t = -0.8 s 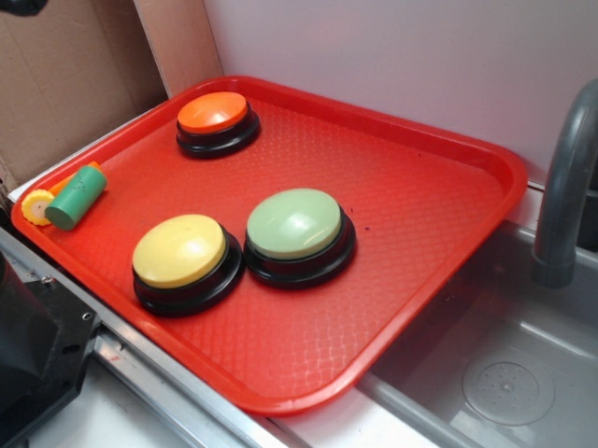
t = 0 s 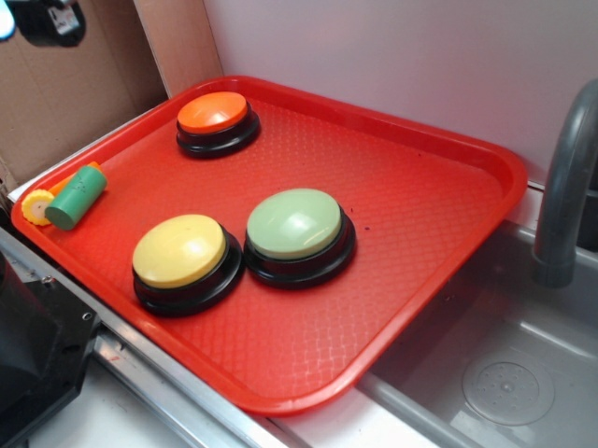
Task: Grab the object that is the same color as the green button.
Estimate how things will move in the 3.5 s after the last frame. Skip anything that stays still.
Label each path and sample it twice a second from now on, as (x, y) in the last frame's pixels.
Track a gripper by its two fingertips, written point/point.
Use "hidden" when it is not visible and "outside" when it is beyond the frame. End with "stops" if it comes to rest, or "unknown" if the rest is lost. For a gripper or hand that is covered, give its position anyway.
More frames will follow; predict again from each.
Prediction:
green cylinder: (76, 198) (76, 198) (76, 198) (78, 200) (89, 209) (99, 197) (109, 122) (146, 31)
yellow toy corn piece: (39, 207) (39, 207) (39, 207) (41, 209) (49, 217) (53, 218) stops
robot's right gripper: (10, 43)/(66, 46) (15, 115)/(74, 113) (44, 161)/(100, 161) (73, 188)/(126, 188) (94, 204)/(144, 206) (99, 206)/(136, 208) (117, 126)/(159, 126) (161, 31)/(207, 27)

